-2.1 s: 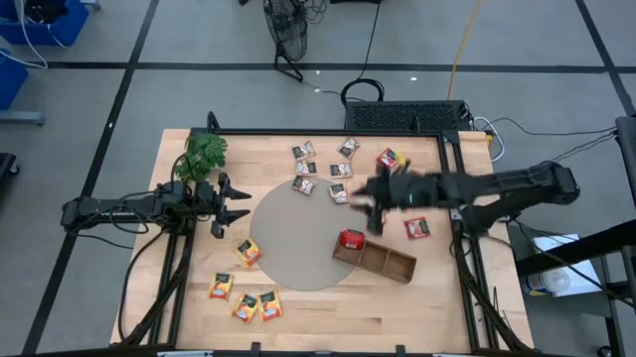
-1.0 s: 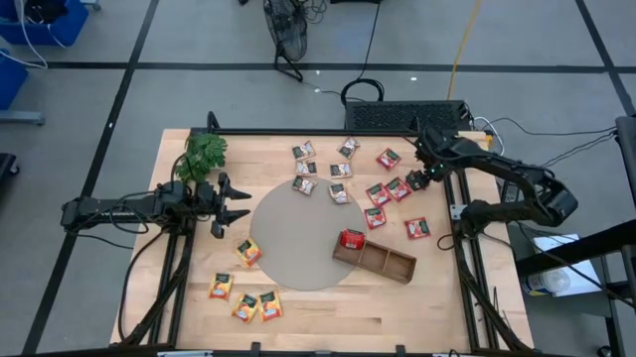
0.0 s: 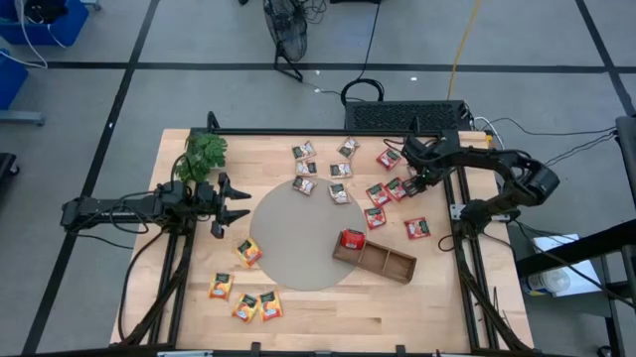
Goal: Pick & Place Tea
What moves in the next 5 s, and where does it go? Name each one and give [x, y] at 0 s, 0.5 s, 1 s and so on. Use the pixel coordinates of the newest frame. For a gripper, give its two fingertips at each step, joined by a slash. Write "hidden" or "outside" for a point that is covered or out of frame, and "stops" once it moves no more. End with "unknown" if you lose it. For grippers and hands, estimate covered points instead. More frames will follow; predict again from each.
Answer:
red tea bag: [411, 185] [408, 179] [404, 179] [401, 186] [382, 209] [363, 233] [353, 243] stops
robot's right gripper: [420, 186]/[428, 182] [412, 177]/[422, 172] [416, 182]/[424, 177] [418, 180]/[418, 180] [381, 184]/[381, 184] [361, 239]/[361, 239] [351, 246]/[351, 246] [350, 246]/[349, 239] [350, 243]/[351, 233] [343, 256]/[346, 246] [343, 248]/[347, 239]

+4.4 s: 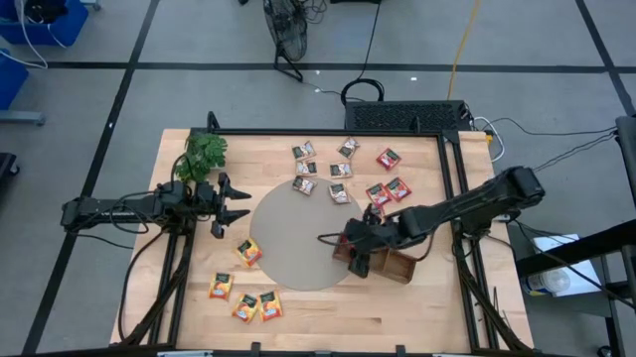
robot's right gripper: [344, 255]/[347, 245] [342, 249]/[347, 240] [341, 251]/[344, 244] [341, 247]/[341, 247] [347, 246]/[347, 246] [355, 237]/[355, 237] [347, 236]/[347, 236] [346, 237]/[347, 236] [344, 240]/[349, 231] [347, 240]/[349, 230] [351, 243]/[353, 234]

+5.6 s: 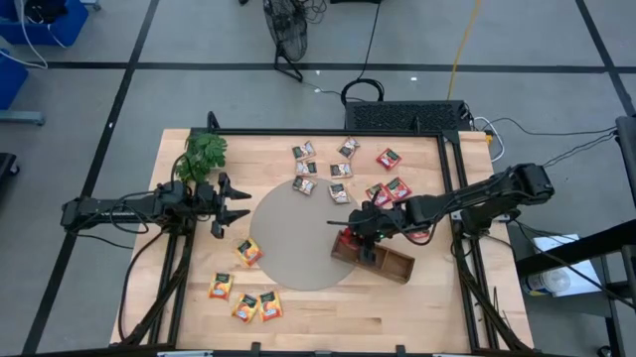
robot's right gripper: [346, 242]/[347, 238] [345, 244]/[345, 243] [348, 270]/[348, 258] [347, 263]/[347, 253] [349, 255]/[349, 255] [354, 239]/[354, 239] [354, 239]/[354, 239] [352, 231]/[352, 231] [352, 235]/[352, 235] [354, 238]/[354, 238] [351, 240]/[353, 237]

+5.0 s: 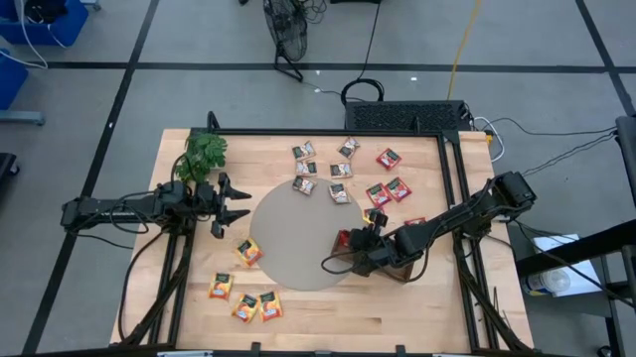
robot's right gripper: [351, 240]/[353, 237] [352, 234]/[354, 227] [340, 275]/[339, 268] [345, 263]/[345, 257] [349, 265]/[348, 257] [350, 263]/[350, 258] [352, 252]/[352, 252] [350, 240]/[350, 240] [358, 233]/[358, 233] [364, 230]/[364, 230] [361, 233]/[364, 228]

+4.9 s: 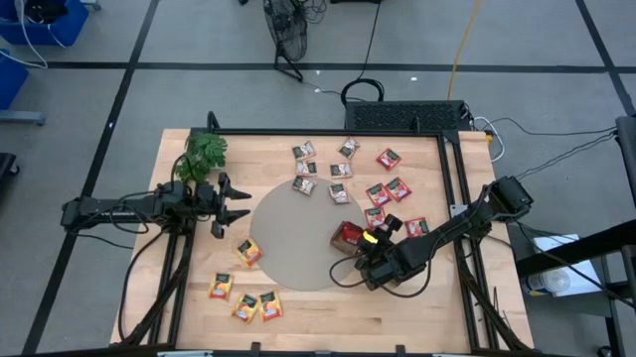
red tea bag: [397, 189] [397, 189] [397, 189] [397, 189] [397, 189] [396, 188] [392, 188] [385, 189] [383, 180] [376, 178] [368, 189]
robot's right gripper: [361, 232]/[364, 229] [361, 228]/[366, 222] [384, 205]/[389, 199] [399, 192]/[407, 189] [403, 189]/[412, 186] [397, 193]/[405, 190] [394, 192]/[402, 190] [394, 192]/[395, 192] [394, 176]/[394, 176] [379, 178]/[379, 178] [377, 185]/[377, 185]

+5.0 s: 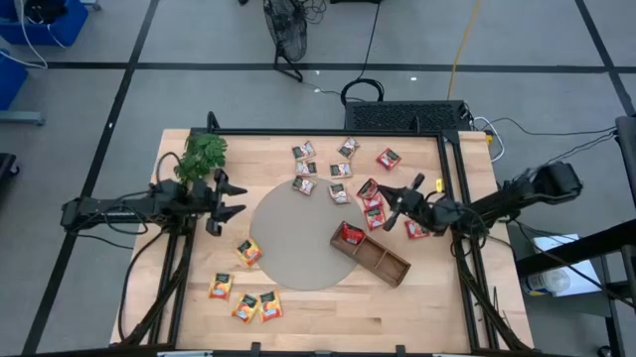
red tea bag: [368, 189] [349, 193] [342, 189] [338, 187] [338, 187] [332, 185] [336, 202] [355, 231] hidden hidden hidden
robot's left gripper: [248, 191]/[247, 206] [250, 170]/[253, 179] [311, 179]/[314, 191] [333, 180]/[337, 194] [331, 174]/[335, 184] [331, 184]/[331, 184] [325, 203]/[324, 203] [342, 243]/[342, 243] [349, 239]/[349, 239] stops
robot's right gripper: [377, 185]/[377, 185] [359, 188]/[359, 188] [349, 182]/[349, 182] [348, 182]/[348, 182] [348, 184]/[348, 184] [347, 186]/[347, 186] [379, 162]/[379, 162] [400, 161]/[400, 161] stops

